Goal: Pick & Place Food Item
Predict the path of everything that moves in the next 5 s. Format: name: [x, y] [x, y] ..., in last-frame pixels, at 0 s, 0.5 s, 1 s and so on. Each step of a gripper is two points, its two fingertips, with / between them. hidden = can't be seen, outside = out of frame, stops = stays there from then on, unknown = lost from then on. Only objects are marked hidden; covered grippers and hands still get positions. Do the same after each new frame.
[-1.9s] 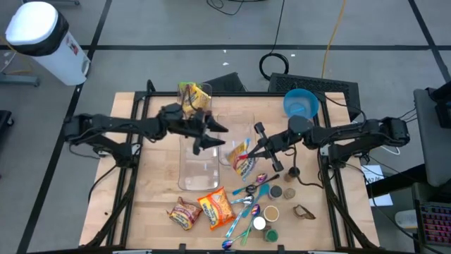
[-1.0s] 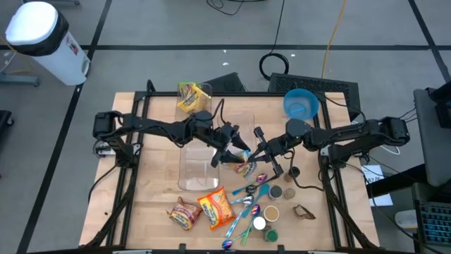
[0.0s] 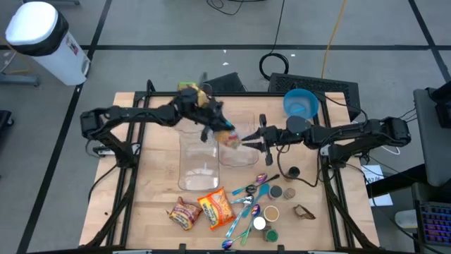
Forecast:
multicolored snack bag: [227, 135] [209, 115] [198, 102] [196, 100] [194, 99] [193, 108] [193, 114] stops
robot's left gripper: [233, 125]/[233, 126] [203, 94]/[203, 94] [194, 91]/[194, 92] [189, 88]/[190, 88] [183, 86]/[184, 87] [179, 85]/[187, 89] [182, 80]/[191, 87] [191, 98]/[195, 109] [177, 157]/[177, 169] [154, 192]/[160, 201] [165, 205]/[169, 213]
robot's right gripper: [242, 145]/[242, 141] [244, 148]/[242, 139] [243, 147]/[242, 138] [243, 147]/[242, 138] [243, 147]/[242, 139] [243, 147]/[242, 139] [243, 147]/[242, 139] [243, 147]/[242, 137] [246, 162]/[243, 151] [248, 171]/[246, 160] [259, 195]/[256, 184]

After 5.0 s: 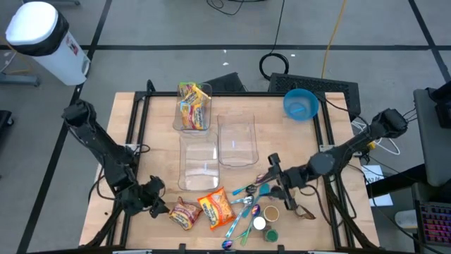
brown chip bag: [185, 213] [185, 214] [185, 214] [171, 223] [176, 202] [185, 160] [188, 119] [189, 107] [192, 114] [190, 118] [187, 118]
robot's left gripper: [165, 205]/[169, 213] [169, 211]/[172, 219] [169, 217]/[169, 217] [165, 224]/[165, 225] [173, 195]/[173, 195] [181, 137]/[181, 137] [186, 104]/[186, 104] [187, 104]/[187, 104] [190, 108]/[190, 108] [186, 108]/[186, 108] [178, 105]/[178, 105]
robot's right gripper: [259, 195]/[256, 184] [261, 205]/[258, 194] [258, 197]/[255, 187] [258, 197]/[255, 187] [258, 197]/[256, 187] [258, 197]/[256, 187] [250, 184]/[249, 173] [246, 173]/[246, 164] [247, 172]/[247, 163] [248, 172]/[248, 162] [246, 166]/[246, 156]

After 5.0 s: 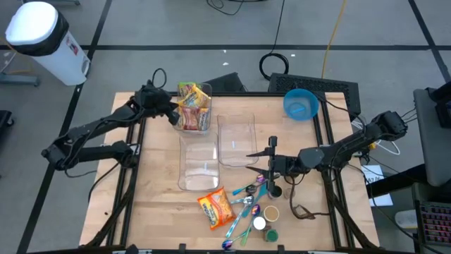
robot's left gripper: [178, 105]/[178, 105] [173, 102]/[179, 107] [187, 126]/[188, 135] [187, 183]/[183, 199] [195, 201]/[191, 217] [196, 200]/[191, 216] [198, 206]/[191, 222] [210, 202]/[202, 214] [211, 196]/[206, 202] [209, 199]/[208, 201] [211, 201]/[210, 201]

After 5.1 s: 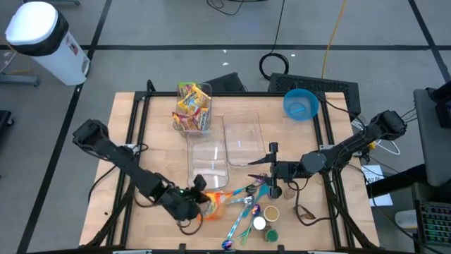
orange Cheetos bag: [214, 205] [210, 159] [197, 111] [194, 100] stops
clear plastic container: [207, 158] [207, 158] [207, 158] [207, 158] [207, 158] [207, 158] [207, 158] [207, 158] [207, 158] [201, 160] [198, 162]
clear plastic container: [244, 139] [244, 139] [244, 139] [244, 139] [244, 139] [244, 139] [244, 139] [244, 139] [244, 139] [238, 140] [235, 141]
robot's left gripper: [210, 199]/[210, 199] [202, 150]/[202, 150] [193, 100]/[193, 100] [193, 95]/[193, 95] [185, 87]/[186, 88] [189, 92]/[190, 94] [180, 83]/[188, 91] [188, 104]/[193, 113] [190, 112]/[195, 120] stops
robot's right gripper: [248, 174]/[248, 164] [248, 174]/[248, 164] [247, 162]/[249, 153] [246, 157]/[249, 148] [246, 157]/[249, 148] [246, 157]/[249, 148] [246, 157]/[248, 148] [249, 151]/[252, 144] [268, 137]/[273, 132] [257, 143]/[261, 139] [251, 142]/[255, 138]

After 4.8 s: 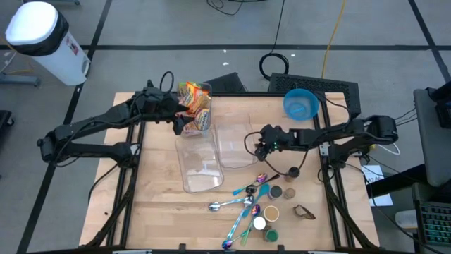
clear plastic container: [199, 162] [197, 162] [196, 163] [196, 163] [196, 162] [196, 162] [196, 162] [192, 163] [183, 165] [183, 163] [186, 161]
robot's left gripper: [189, 108]/[194, 118] [191, 113]/[195, 123] [171, 134]/[179, 142] [158, 145]/[169, 150] [159, 137]/[170, 142] [159, 135]/[170, 140] [167, 142]/[177, 146] [170, 142]/[173, 143] [173, 137]/[174, 138] stops

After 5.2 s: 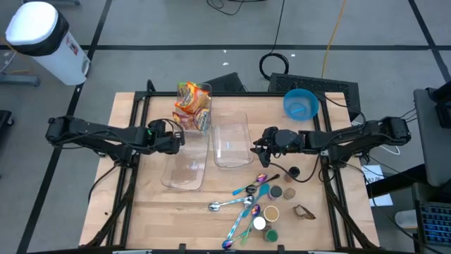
robot's left gripper: [172, 134]/[173, 134] [171, 133]/[174, 133] [179, 130]/[182, 130] [183, 121]/[185, 121] [196, 124]/[197, 126] [196, 134]/[196, 136] [172, 124]/[172, 128] [168, 120]/[169, 123] [168, 127]/[169, 129] [175, 133]/[175, 136] [176, 135]/[176, 138]
robot's right gripper: [250, 148]/[253, 143] [251, 149]/[253, 144] [255, 151]/[258, 146] [254, 154]/[257, 149] [247, 152]/[250, 147] [246, 151]/[248, 145] [257, 143]/[257, 136] [266, 140]/[266, 132] [281, 143]/[278, 132] [282, 163]/[281, 149] [297, 167]/[302, 159]

